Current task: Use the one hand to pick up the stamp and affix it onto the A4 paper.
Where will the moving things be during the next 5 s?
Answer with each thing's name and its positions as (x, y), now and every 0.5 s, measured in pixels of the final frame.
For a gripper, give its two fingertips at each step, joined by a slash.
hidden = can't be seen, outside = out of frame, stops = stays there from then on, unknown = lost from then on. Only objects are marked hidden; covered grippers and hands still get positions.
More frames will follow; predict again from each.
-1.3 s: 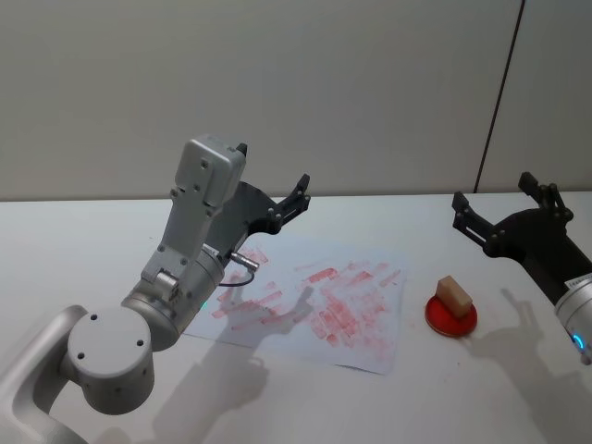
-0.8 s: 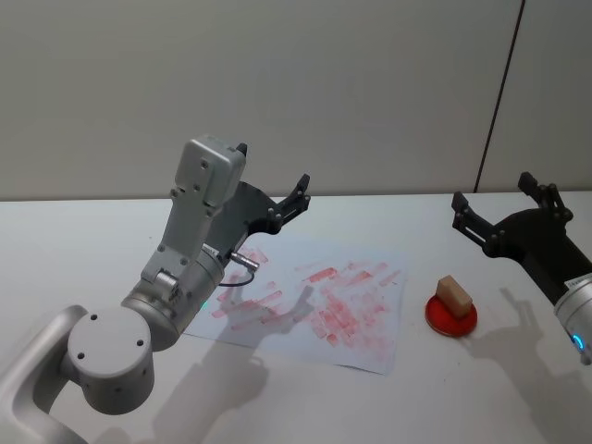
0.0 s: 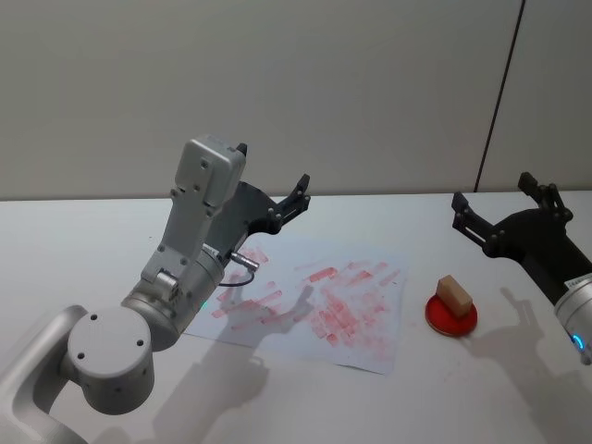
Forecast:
wooden block stamp: (453, 296) (453, 296) (453, 296) (453, 296) (453, 296) (453, 296) (453, 296) (454, 296) (449, 270) (396, 240) (354, 273)
right gripper: (458, 195)/(525, 176) (470, 209)/(537, 191) (464, 234)/(530, 215) (455, 261)/(519, 240) (438, 284)/(497, 262) (430, 292)/(486, 270) (431, 294)/(473, 275) (441, 290)/(461, 281) (436, 265)/(455, 256) (382, 234)/(402, 225) (340, 267)/(359, 258)

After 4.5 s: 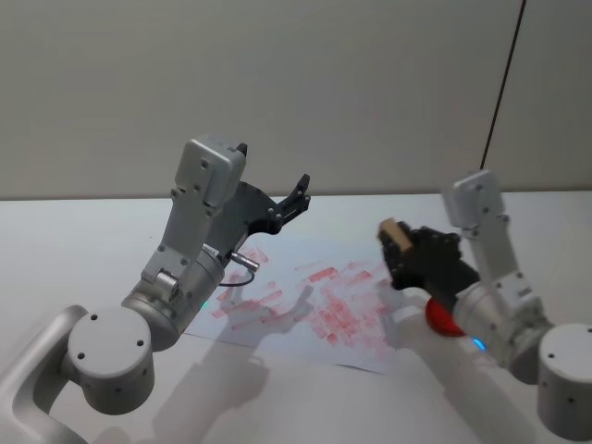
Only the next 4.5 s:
wooden block stamp: (396, 240) (354, 273) (342, 298) (344, 294) (345, 289) (366, 254) (412, 251) (434, 270) (446, 287) (451, 296)
right gripper: (382, 234)/(402, 225) (340, 267)/(359, 258) (330, 293)/(348, 283) (332, 289)/(350, 279) (333, 285)/(352, 275) (353, 249)/(373, 240) (400, 246)/(420, 237) (422, 265)/(441, 256) (435, 282)/(454, 273) (435, 292)/(465, 280)

